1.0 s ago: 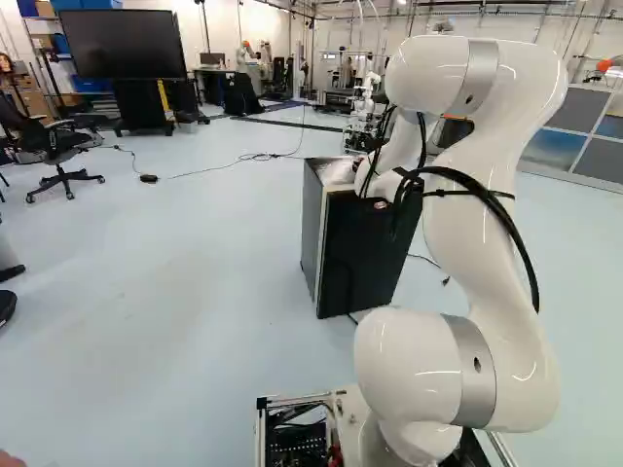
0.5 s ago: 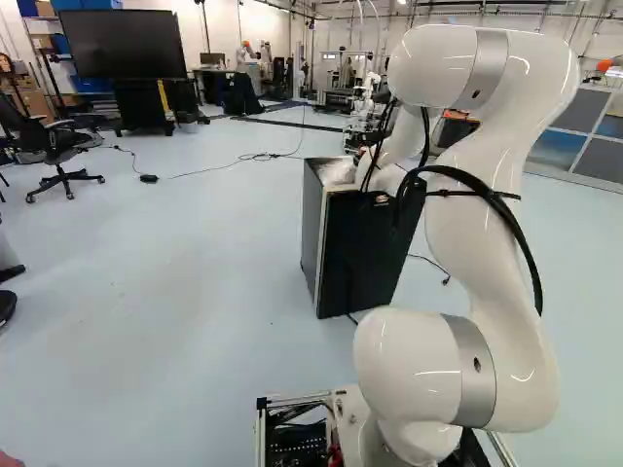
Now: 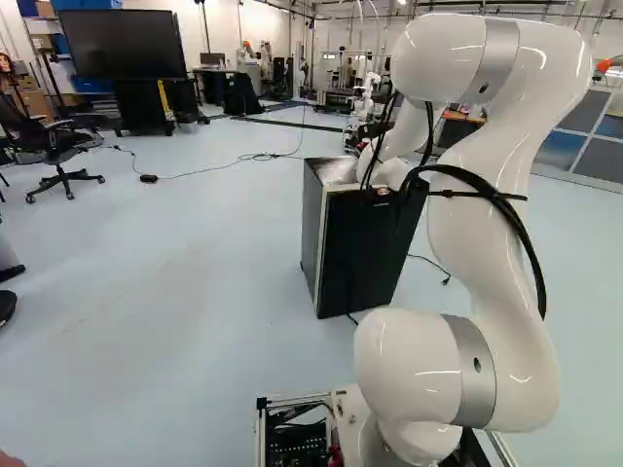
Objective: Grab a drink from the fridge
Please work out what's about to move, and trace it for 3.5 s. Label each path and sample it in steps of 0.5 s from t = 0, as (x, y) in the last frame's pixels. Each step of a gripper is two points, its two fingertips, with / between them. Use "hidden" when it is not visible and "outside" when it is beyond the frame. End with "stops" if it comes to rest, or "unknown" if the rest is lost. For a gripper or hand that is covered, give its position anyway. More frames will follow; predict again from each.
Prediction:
red drink can: (364, 151) (365, 150) (362, 153) (357, 160) (352, 170) (347, 180) (344, 194) (346, 205)
robot's right gripper: (358, 147)/(370, 146) (358, 144)/(371, 143) (356, 145)/(369, 144) (352, 148)/(365, 147) (345, 156)/(359, 155) (339, 171)/(353, 171) (335, 188)/(351, 188) (334, 201)/(350, 201)

